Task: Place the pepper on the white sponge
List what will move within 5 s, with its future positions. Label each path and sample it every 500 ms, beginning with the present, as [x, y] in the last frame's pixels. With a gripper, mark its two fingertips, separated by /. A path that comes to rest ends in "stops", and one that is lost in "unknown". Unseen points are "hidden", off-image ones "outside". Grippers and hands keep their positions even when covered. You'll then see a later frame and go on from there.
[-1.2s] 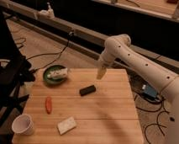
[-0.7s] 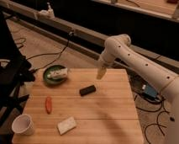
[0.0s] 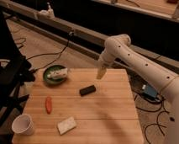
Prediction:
robot's right gripper: [99, 78]/[101, 62] [99, 78]/[101, 62] [99, 78]/[101, 62] [99, 78]/[98, 62] [89, 83]/[85, 67] [74, 90]/[65, 75] [71, 93]/[60, 78] [70, 93]/[57, 80] [64, 97]/[51, 85] [59, 99]/[46, 88] [61, 100]/[48, 89]

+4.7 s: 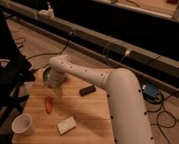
red pepper: [49, 105] [49, 105] [49, 105] [49, 105] [47, 107] [51, 107] [55, 108] [59, 118] [60, 122] [61, 124] [62, 125]
robot's right gripper: [59, 99]/[45, 88] [61, 101]/[48, 91] [57, 105]/[43, 95] [55, 107]/[44, 99] [52, 103]/[49, 100] [55, 98]/[54, 98] [61, 102]/[60, 101] [66, 113]/[65, 112] [67, 118]/[66, 117] [68, 119]/[67, 118] [70, 121]/[69, 118]

